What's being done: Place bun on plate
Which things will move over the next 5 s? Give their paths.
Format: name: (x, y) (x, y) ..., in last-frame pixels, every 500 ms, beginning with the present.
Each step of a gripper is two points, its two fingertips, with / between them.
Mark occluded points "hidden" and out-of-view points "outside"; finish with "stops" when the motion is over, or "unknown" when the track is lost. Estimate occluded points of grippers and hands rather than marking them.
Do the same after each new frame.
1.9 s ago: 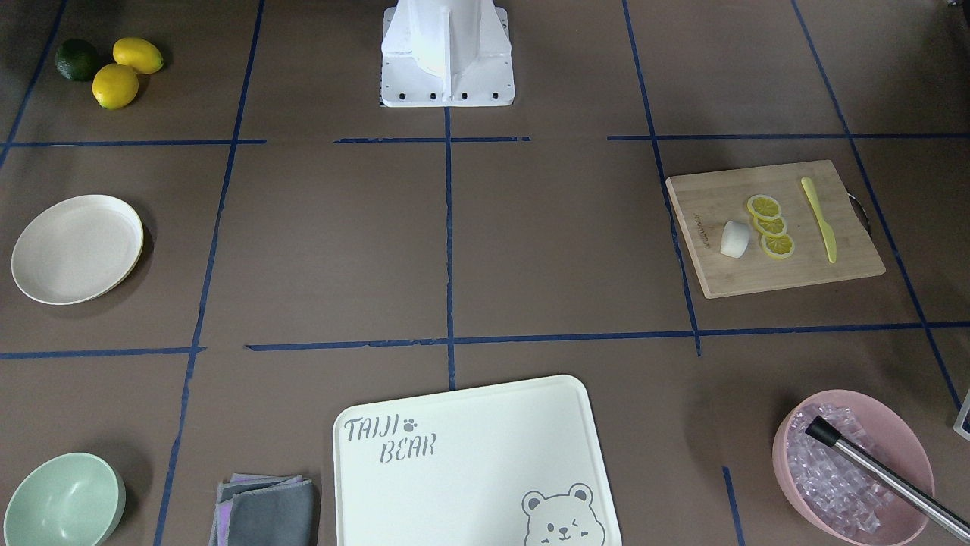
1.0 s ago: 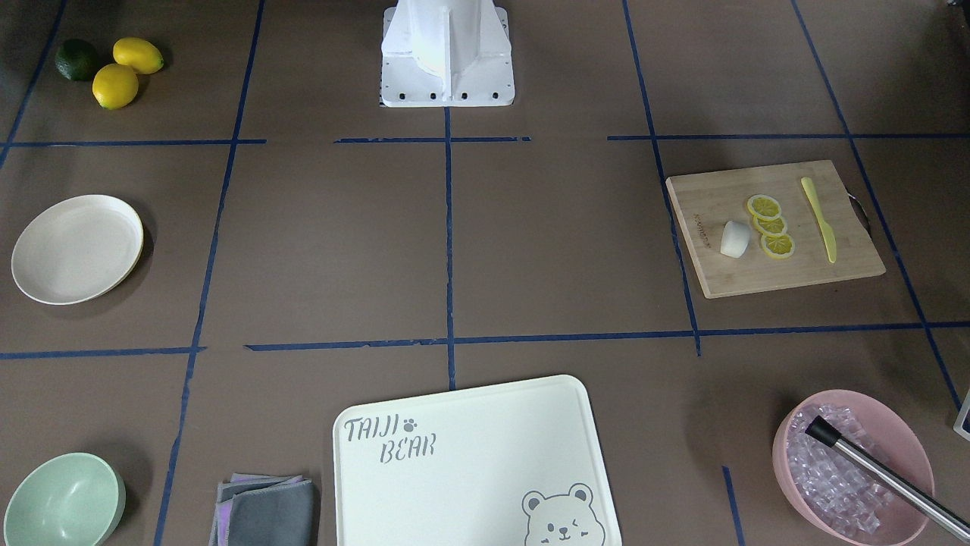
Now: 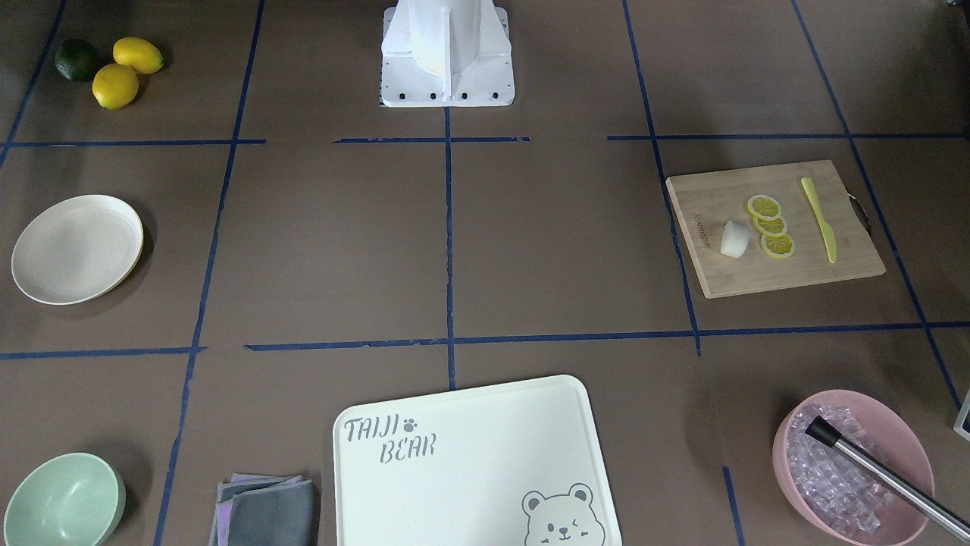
round white plate: (77, 249) (77, 249) (78, 249) (81, 249) (85, 250) (169, 243) (311, 230) (412, 221) (447, 219) (454, 221) (452, 225)
robot's right gripper: outside outside (36, 235)/outside (54, 243)/(6, 248) (53, 253)/(26, 256) (59, 251)/(57, 252) (209, 232)/(208, 232) (385, 206)/(383, 206) (408, 205)/(406, 205) (404, 209)/(402, 209) (403, 210)/(397, 210)

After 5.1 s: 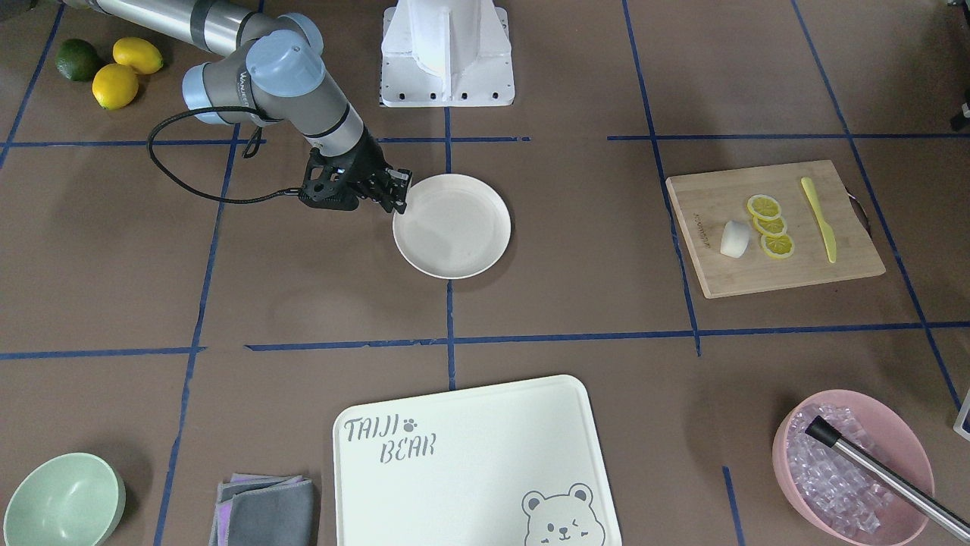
small white bun: (735, 238) (735, 238) (735, 238) (735, 238) (735, 238) (735, 238) (733, 239) (719, 238) (625, 211) (530, 183) (472, 191)
robot's left gripper: outside/(964, 125) outside/(925, 122) (858, 185)/(804, 167) (789, 244)/(737, 228) (774, 252)/(724, 235) (767, 248)/(719, 232) (757, 245)/(717, 231) (736, 241)/(723, 236) (635, 203)/(623, 198) (485, 175)/(472, 172) (457, 201)/(444, 200)
robot's right gripper: (406, 211)/(392, 209) (338, 220)/(294, 213) (188, 232)/(139, 233) (133, 232)/(81, 236) (131, 232)/(79, 236) (132, 232)/(80, 236) (133, 231)/(81, 235) (132, 231)/(81, 235) (130, 229)/(78, 233) (126, 227)/(76, 230) (123, 224)/(72, 227)

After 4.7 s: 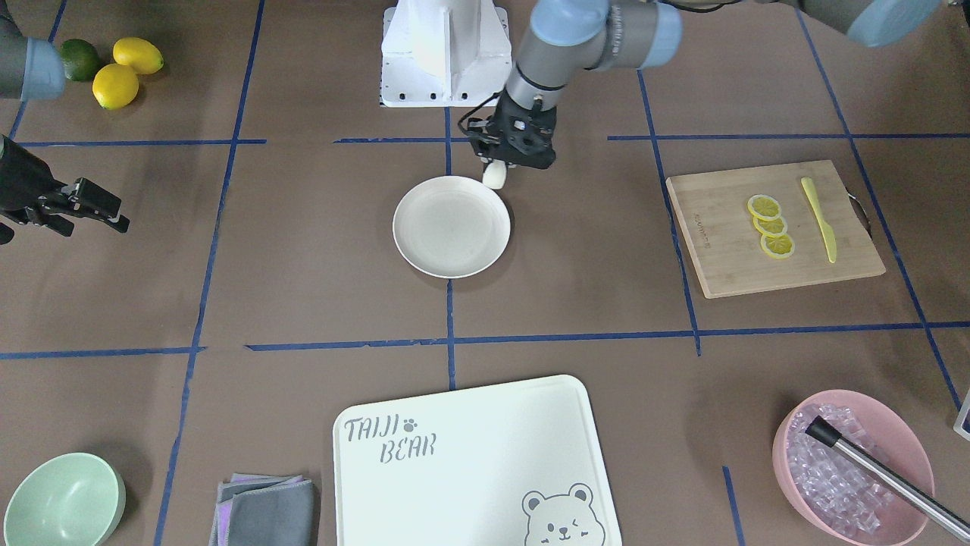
small white bun: (494, 173) (459, 203) (445, 215) stops
robot's left gripper: (466, 183)/(453, 181) (455, 209)/(442, 208) (456, 220)/(439, 219) (476, 215)/(428, 212) (508, 196)/(457, 191) (633, 177)/(577, 161) (854, 179)/(793, 158) outside/(953, 150) outside stops
robot's right gripper: (125, 226)/(74, 229) (123, 224)/(72, 227) (123, 224)/(72, 227) (123, 224)/(73, 227) (106, 227)/(55, 230) outside outside outside stops

